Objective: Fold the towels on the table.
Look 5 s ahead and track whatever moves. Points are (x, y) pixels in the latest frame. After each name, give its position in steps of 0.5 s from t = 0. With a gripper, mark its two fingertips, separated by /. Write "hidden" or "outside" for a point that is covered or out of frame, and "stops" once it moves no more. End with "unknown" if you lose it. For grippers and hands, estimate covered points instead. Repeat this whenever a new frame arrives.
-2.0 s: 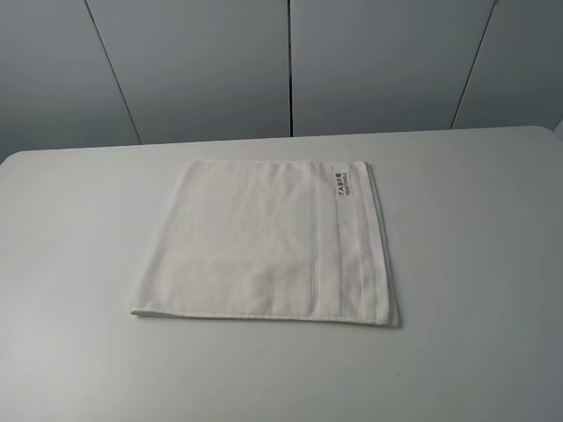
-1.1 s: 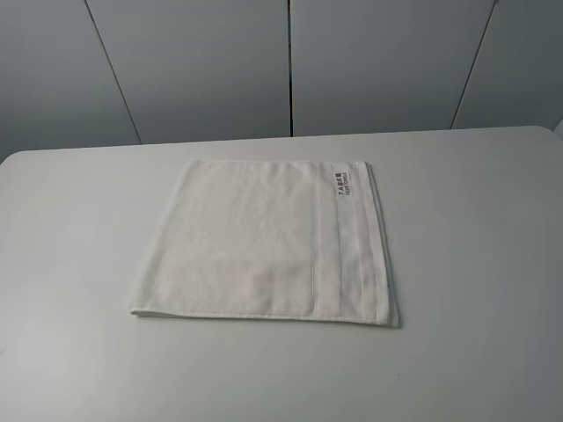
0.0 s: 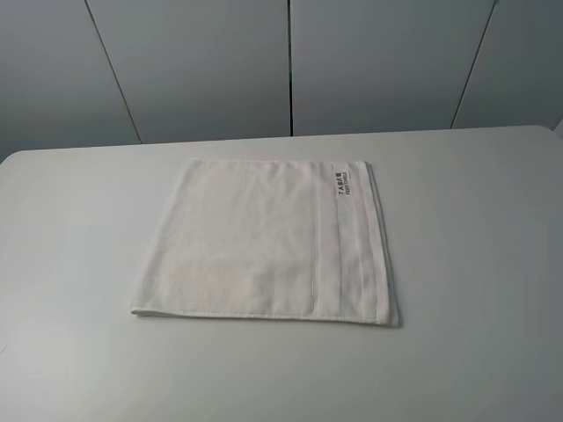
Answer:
left gripper: outside outside (87, 217)/(84, 209) (124, 293)/(120, 274) (138, 324)/(136, 297) (139, 335)/(139, 305) (139, 339)/(140, 308) (139, 339)/(141, 309) (140, 339)/(141, 309) (141, 339)/(143, 309) (143, 333)/(145, 308)
right gripper: outside (489, 105)/(486, 88) (419, 225)/(410, 215) (378, 295)/(378, 281) (368, 318)/(369, 294) (372, 324)/(373, 297) (378, 345)/(376, 316) (385, 347)/(379, 320) (386, 345)/(378, 319) (379, 320)/(375, 308) (375, 307)/(373, 302)

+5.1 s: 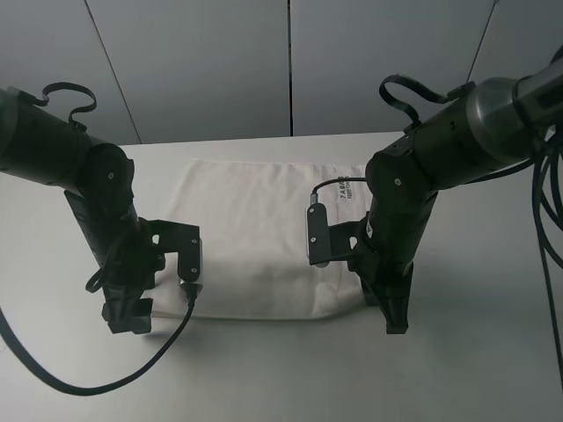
white towel: (268, 242) (268, 244) (268, 249) (268, 248) (270, 240) (272, 231) (270, 217) (267, 202) (266, 198) (267, 209) (268, 220)
left gripper: (143, 331)/(145, 308) (147, 309)/(147, 303) (145, 307)/(145, 302) (142, 301)/(142, 296) (147, 276)/(144, 272) (154, 246)/(147, 245) (148, 216)/(140, 216) (139, 187)/(131, 188) (135, 167)/(125, 169) (140, 162)/(125, 165) (144, 156)/(126, 161)
right gripper: (374, 306)/(372, 302) (369, 308)/(368, 302) (369, 319)/(367, 313) (381, 310)/(380, 303) (378, 289)/(380, 284) (370, 267)/(376, 264) (365, 232)/(372, 230) (361, 194)/(368, 193) (354, 166)/(372, 166) (346, 156)/(386, 153) (337, 146)/(400, 141)

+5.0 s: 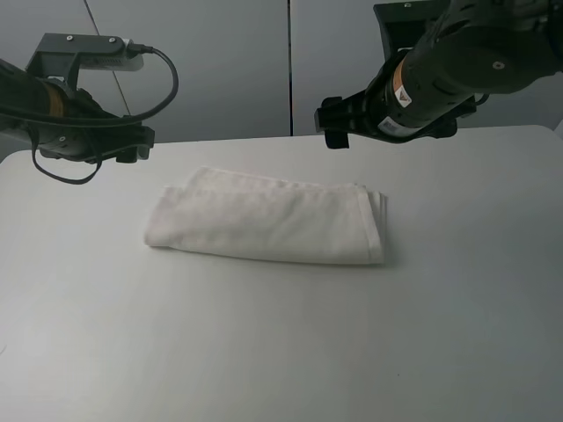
left gripper: (144, 156)/(126, 161) (159, 170)/(123, 172) (169, 183)/(123, 183) (167, 193)/(123, 190) (162, 200)/(119, 197) (166, 207)/(125, 206) stops
right gripper: (337, 146)/(400, 141) (354, 166)/(423, 162) (354, 191)/(424, 187) (340, 211)/(405, 207) (342, 214)/(406, 212) (339, 216)/(400, 217) (335, 215)/(394, 217) (339, 217)/(386, 218) (346, 220)/(379, 219) (342, 220)/(359, 216) (340, 205)/(351, 200)

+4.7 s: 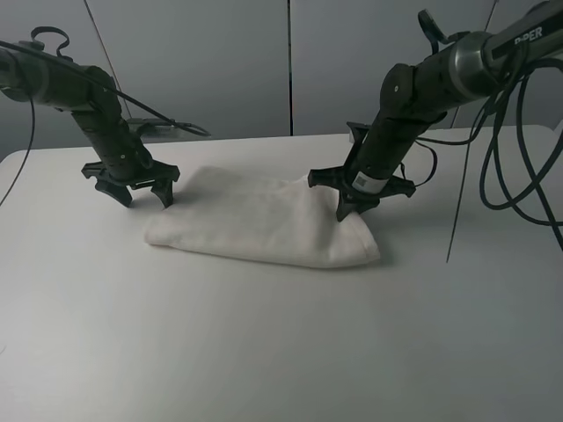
white towel: (266, 220) (266, 215) (257, 207) (237, 199) (218, 194) (216, 195) (216, 195) (216, 195) (218, 196) (220, 200) (221, 205)
left gripper: (168, 207)/(128, 207) (168, 207)/(128, 207) (168, 208)/(128, 208) (168, 209)/(128, 208) (169, 209)/(129, 209) (169, 209)/(129, 208) (169, 205)/(129, 203) (139, 196)/(97, 190) (102, 164)/(57, 159) outside outside
right gripper: (340, 220)/(351, 215) (340, 197)/(352, 193) (312, 171)/(325, 167) (265, 146)/(278, 146) (227, 130)/(240, 134) (205, 136)/(219, 140) (203, 137)/(217, 141) (203, 136)/(218, 140) (198, 124)/(225, 136) (210, 105)/(251, 112) (232, 87)/(284, 81)

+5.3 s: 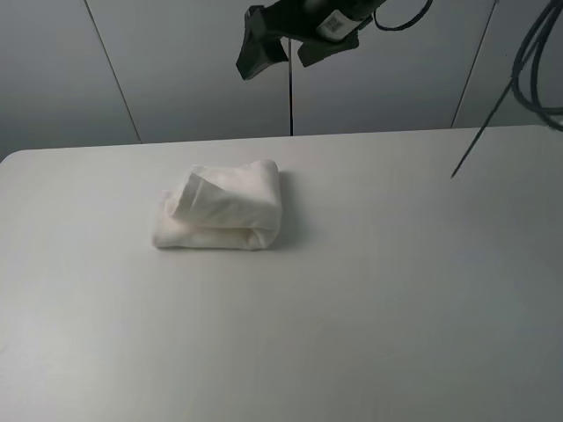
right gripper: (244, 76)/(303, 63) (329, 87)/(356, 89) (381, 93)/(389, 104) outside outside outside outside outside outside outside outside

